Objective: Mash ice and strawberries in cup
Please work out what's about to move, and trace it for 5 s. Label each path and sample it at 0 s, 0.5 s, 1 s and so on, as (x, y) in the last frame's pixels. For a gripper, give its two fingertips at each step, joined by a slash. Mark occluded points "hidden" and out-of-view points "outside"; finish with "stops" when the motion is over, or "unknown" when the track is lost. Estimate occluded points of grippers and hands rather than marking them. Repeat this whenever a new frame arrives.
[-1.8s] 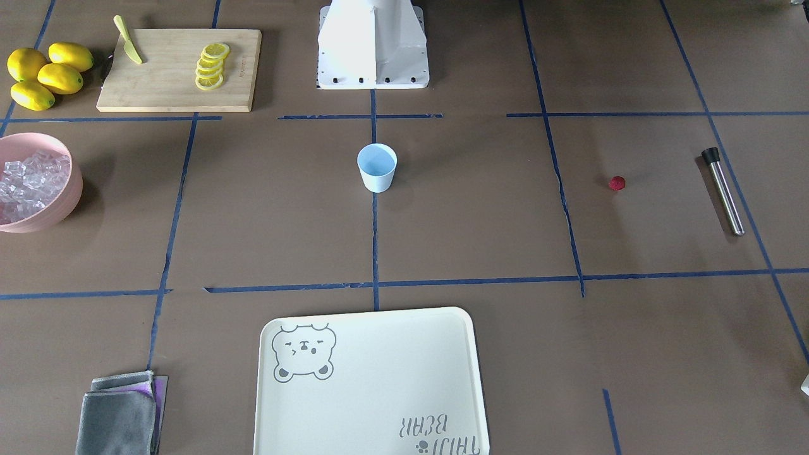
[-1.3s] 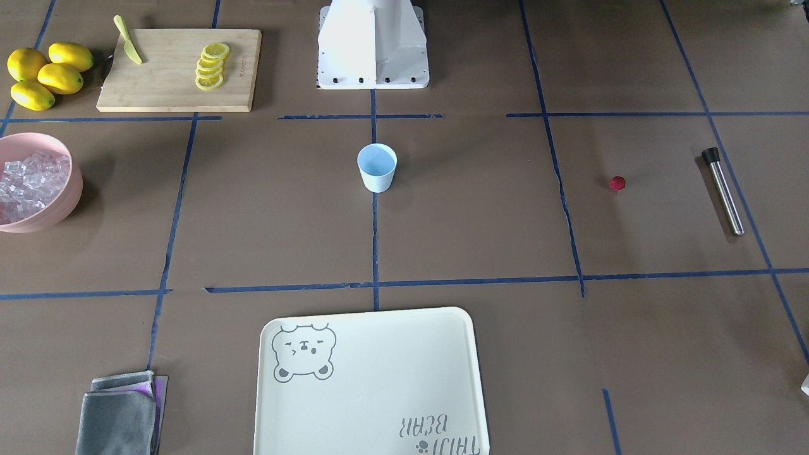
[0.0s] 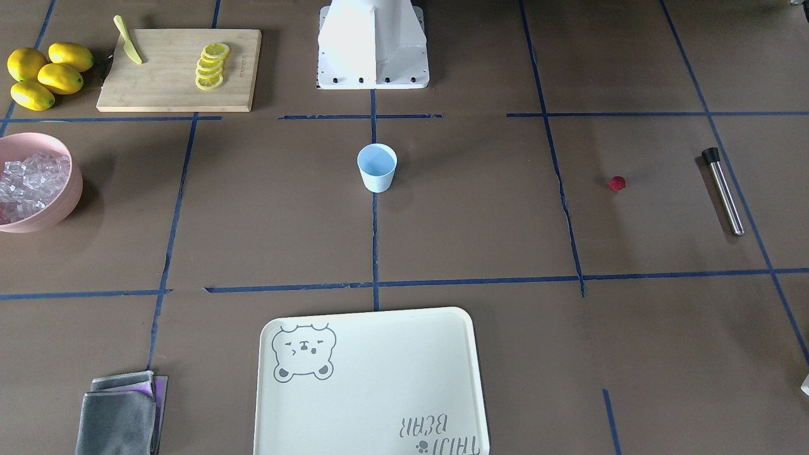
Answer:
robot's right gripper: outside outside outside (1, 179)/outside (7, 189)/outside (8, 190)/outside (15, 188)/outside stops

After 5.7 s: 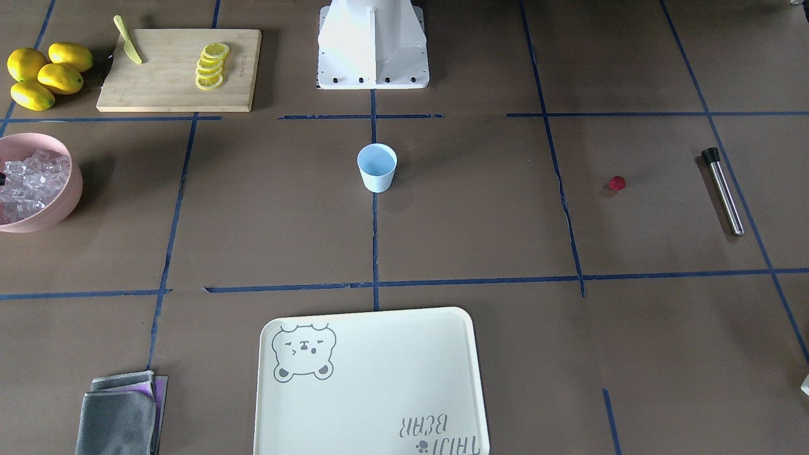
clear ice cube: hidden hidden hidden (209, 182) (337, 146) (370, 143) (375, 147) hidden hidden hidden hidden
robot's right gripper: (2, 182)/outside outside (70, 207)/(52, 211) (250, 182)/(235, 185) (357, 145)/(344, 147) (386, 144)/(374, 146) (384, 151)/(371, 153) (392, 148)/(367, 151) (402, 141)/(356, 147) (333, 157)/(281, 164) (227, 151)/(169, 158)

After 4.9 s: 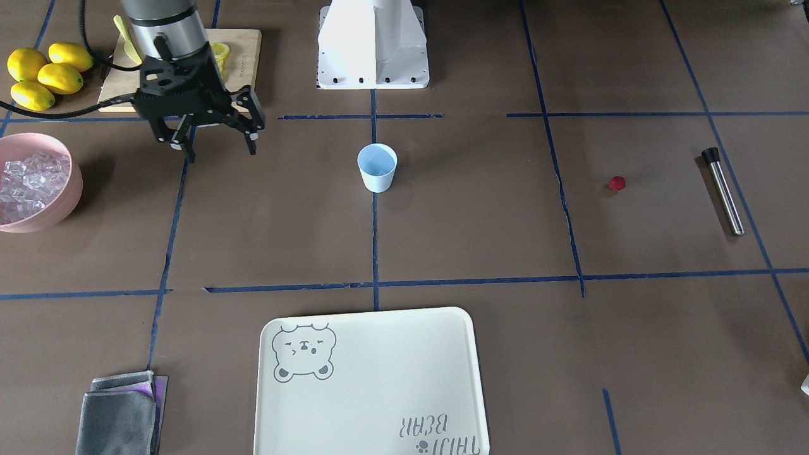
robot's right gripper: (250, 153)/(193, 161) (129, 143)/(70, 149) (69, 137)/(11, 142) (40, 155)/outside (37, 166)/outside (42, 170)/(3, 181) (45, 179)/(8, 189) (49, 177)/(15, 186) (51, 175)/(18, 184) (57, 175)/(26, 184) (57, 175)/(26, 184)

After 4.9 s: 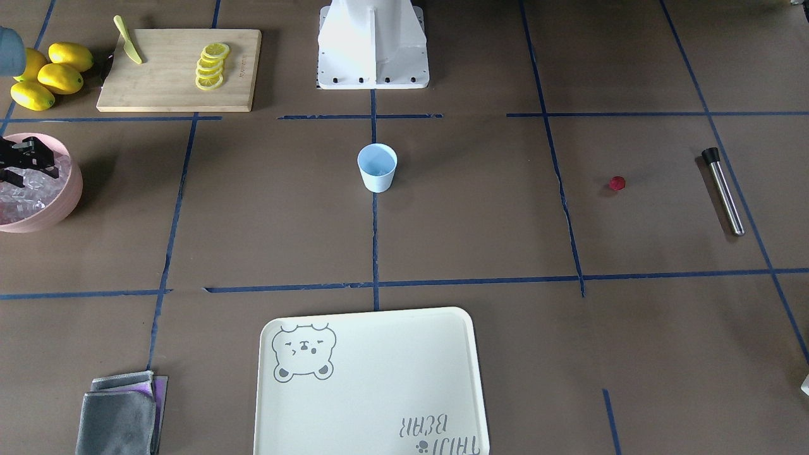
clear ice cube: (38, 182) (38, 182) (38, 182) (38, 180) (38, 171) (38, 161) (83, 156) (195, 156) (270, 155) (330, 153) (378, 152)
robot's right gripper: (57, 175)/(26, 184) (57, 175)/(26, 184) (55, 176)/(26, 184) (52, 178)/(30, 185) (45, 175)/(32, 179) (38, 153)/(23, 158) (72, 161)/(57, 167) (190, 165)/(175, 170) (307, 145)/(293, 148) (360, 141)/(347, 144) (387, 154)/(374, 156)

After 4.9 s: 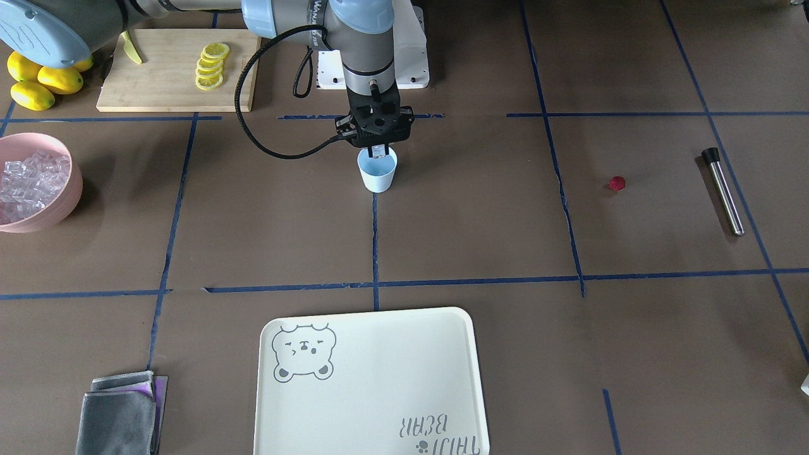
robot's right gripper: (385, 152)/(372, 154) (389, 156)/(375, 158) (398, 145)/(354, 153) (341, 130)/(290, 134) (235, 122)/(178, 127) (134, 127)/(73, 129) (73, 141)/(15, 143) (53, 154)/outside (45, 161)/outside (41, 165)/outside (38, 167)/outside

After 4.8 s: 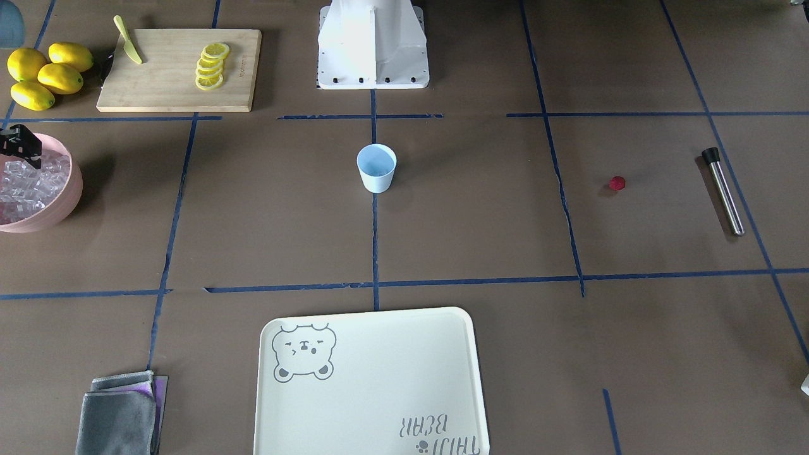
clear ice cube: (15, 169) (15, 169) (15, 169) (15, 166) (13, 160) (88, 157) (233, 158) (317, 157) (352, 154) (375, 156) (375, 165)
robot's right gripper: (39, 166)/outside (37, 168)/outside (35, 168)/outside (29, 171)/(9, 173) (26, 162)/(11, 164) (67, 169)/(51, 173) (251, 163)/(236, 166) (356, 156)/(343, 158) (382, 155)/(369, 156) (385, 154)/(368, 156) (399, 147)/(357, 152)

